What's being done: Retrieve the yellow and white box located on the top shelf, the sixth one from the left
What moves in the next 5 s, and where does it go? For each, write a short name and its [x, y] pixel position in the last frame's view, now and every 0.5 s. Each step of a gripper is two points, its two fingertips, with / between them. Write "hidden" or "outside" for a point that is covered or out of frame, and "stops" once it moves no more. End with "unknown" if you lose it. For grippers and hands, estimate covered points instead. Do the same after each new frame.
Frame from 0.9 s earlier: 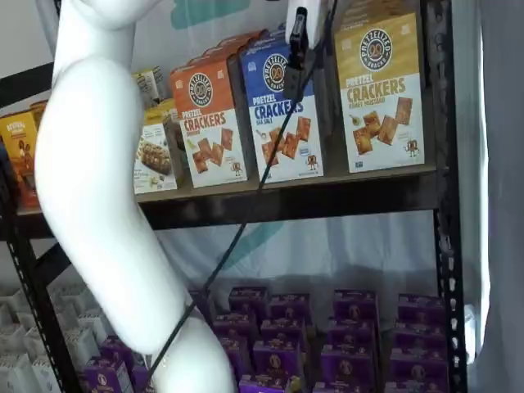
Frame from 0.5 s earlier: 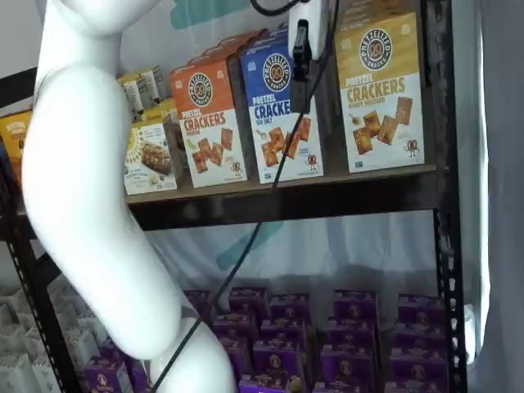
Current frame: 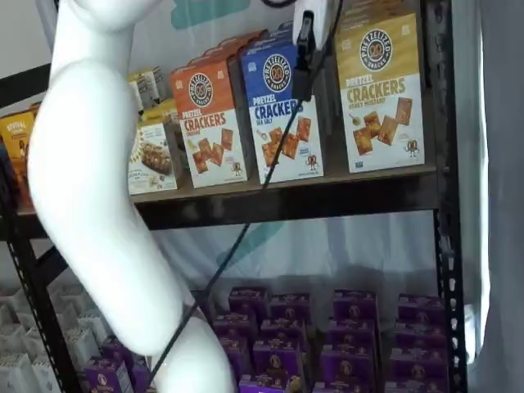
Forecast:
robot gripper: [301, 100]/[307, 93] [298, 67]/[307, 64] [323, 53]/[326, 55] [338, 53]/[341, 57] [339, 55]/[343, 60] [348, 58]/[351, 63] [353, 60]/[356, 65] [355, 59]/[359, 64] stops

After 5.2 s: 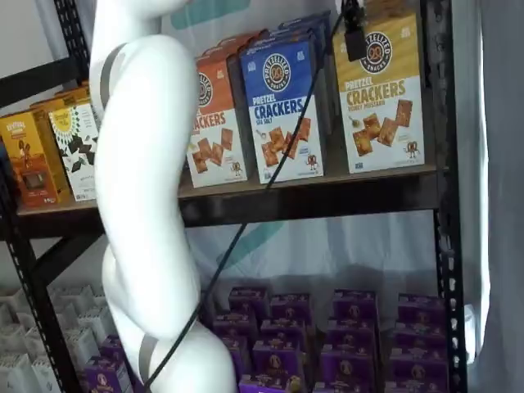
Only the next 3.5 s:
yellow and white pretzel cracker box: [380, 95] [380, 95] [380, 94] [382, 92] [370, 96] [350, 105] [318, 121] [296, 129]
robot gripper: [357, 61]/[360, 61] [359, 61]/[361, 61] [359, 59]/[362, 59] [362, 56]/[364, 56] [349, 56]/[352, 56] [328, 62]/[333, 61] [294, 75]/[300, 73] [272, 82]/[279, 80]

